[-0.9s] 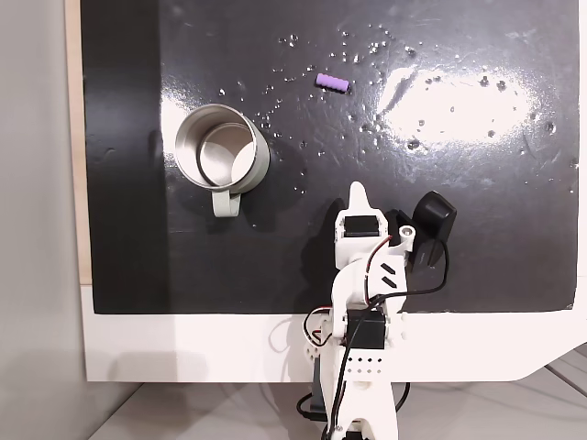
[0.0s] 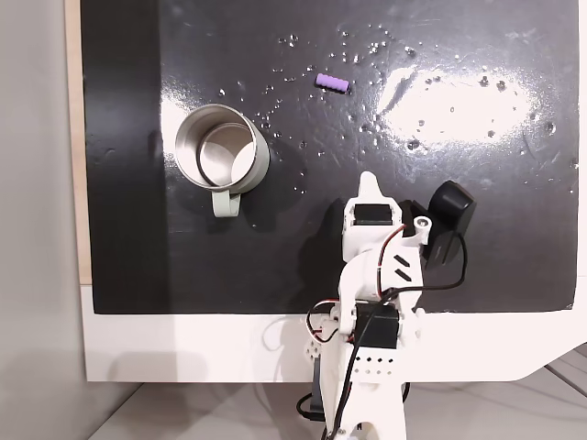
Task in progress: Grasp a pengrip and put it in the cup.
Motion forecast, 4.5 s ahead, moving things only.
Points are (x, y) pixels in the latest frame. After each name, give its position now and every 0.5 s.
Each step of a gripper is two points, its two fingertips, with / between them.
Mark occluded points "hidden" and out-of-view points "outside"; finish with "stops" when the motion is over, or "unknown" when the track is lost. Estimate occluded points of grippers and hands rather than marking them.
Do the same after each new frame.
gripper: (372, 180)/(372, 180) (368, 134)/(368, 134) (359, 113)/(359, 113) (349, 95)/(358, 78) (341, 91)/(351, 71) (333, 91)/(342, 72) (332, 94)/(333, 92) (334, 74)/(334, 74) (268, 95)/(268, 94) (209, 144)/(209, 144)

